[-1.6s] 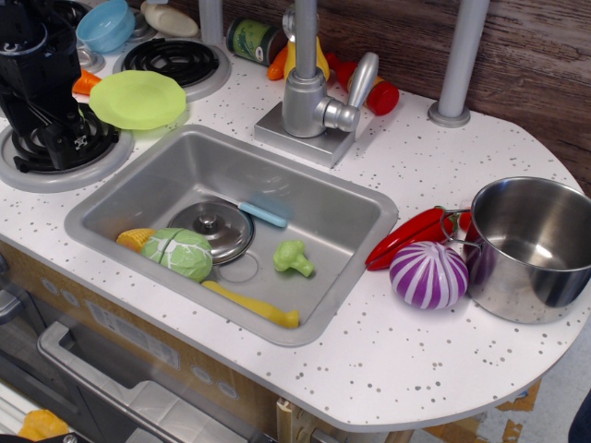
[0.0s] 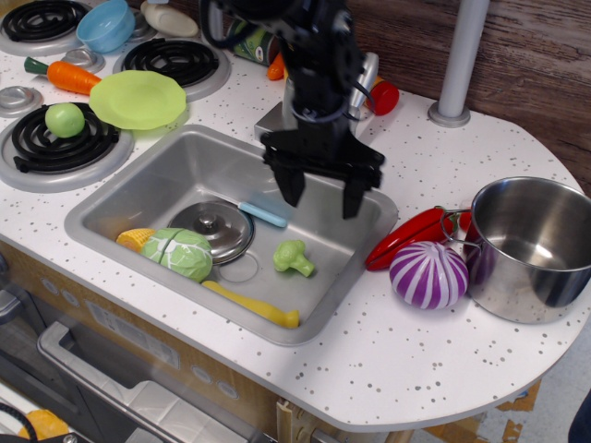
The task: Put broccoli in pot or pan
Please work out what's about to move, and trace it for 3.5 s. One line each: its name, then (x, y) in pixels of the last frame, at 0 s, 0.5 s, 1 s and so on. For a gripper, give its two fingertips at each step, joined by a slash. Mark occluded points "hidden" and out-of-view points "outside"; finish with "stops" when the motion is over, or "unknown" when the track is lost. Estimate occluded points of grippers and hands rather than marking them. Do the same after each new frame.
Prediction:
green toy broccoli: (293, 258) (293, 258) (293, 258) (296, 259) (304, 241) (313, 219) (416, 174) (526, 145)
black robot gripper: (293, 205)/(349, 218) (264, 224)/(318, 234) (262, 235)/(314, 243) (271, 257)/(322, 263) (280, 246)/(326, 253) (288, 224)/(329, 233) (386, 178)/(433, 192) (493, 148)/(545, 166)

